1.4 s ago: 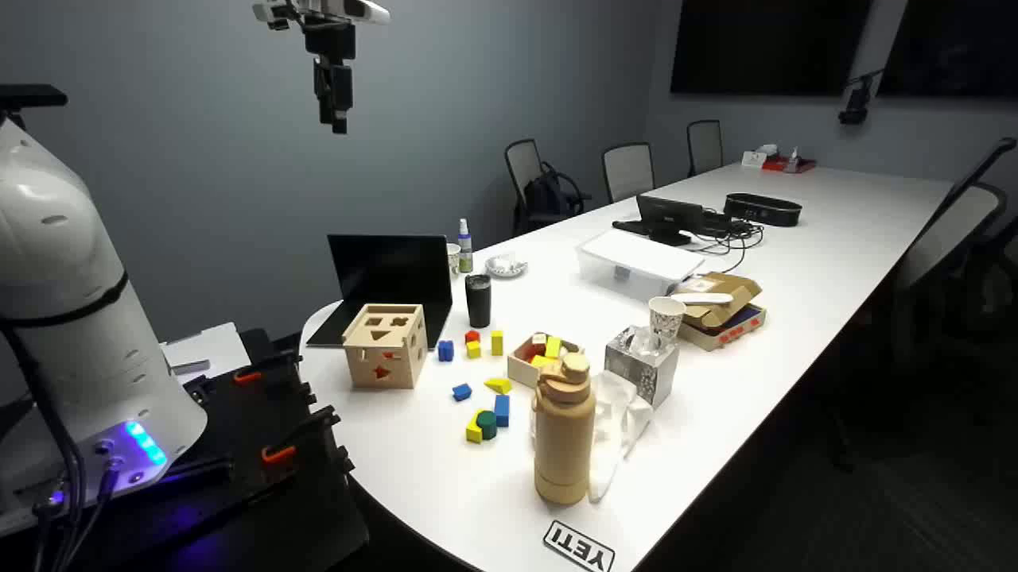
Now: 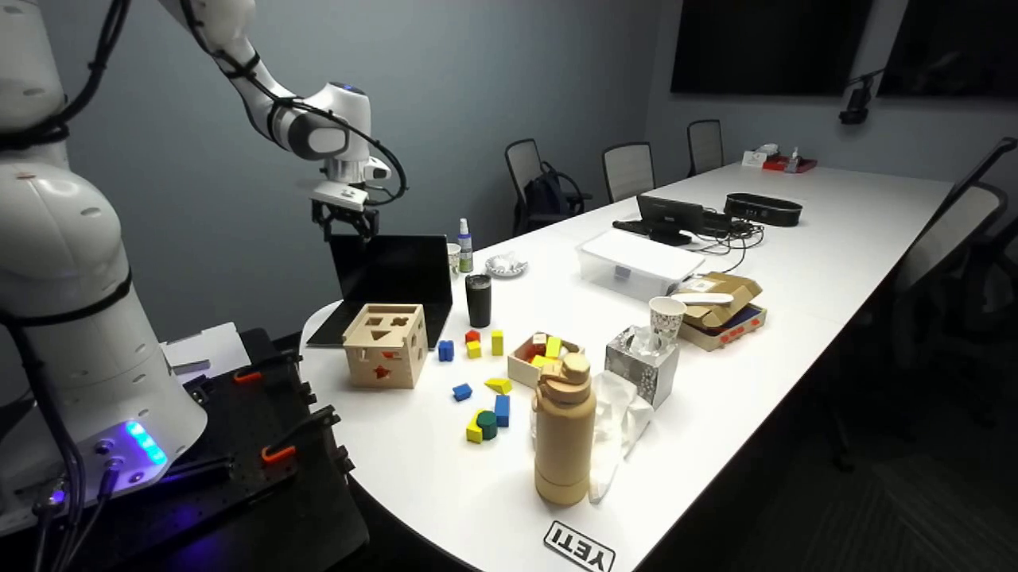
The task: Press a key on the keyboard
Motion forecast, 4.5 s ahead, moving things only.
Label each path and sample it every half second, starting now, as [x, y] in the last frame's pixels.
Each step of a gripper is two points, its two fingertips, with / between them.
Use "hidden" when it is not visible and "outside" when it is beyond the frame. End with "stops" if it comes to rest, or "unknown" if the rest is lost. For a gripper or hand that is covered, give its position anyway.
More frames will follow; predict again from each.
gripper: [363, 248]/[330, 240] [360, 273]/[347, 270] [355, 303]/[355, 303] [360, 313]/[360, 312] [369, 316]/[368, 316] [370, 318]/[369, 318] [375, 314]/[375, 314] [396, 284]/[396, 284] [403, 250]/[394, 247] [394, 226]/[368, 214]

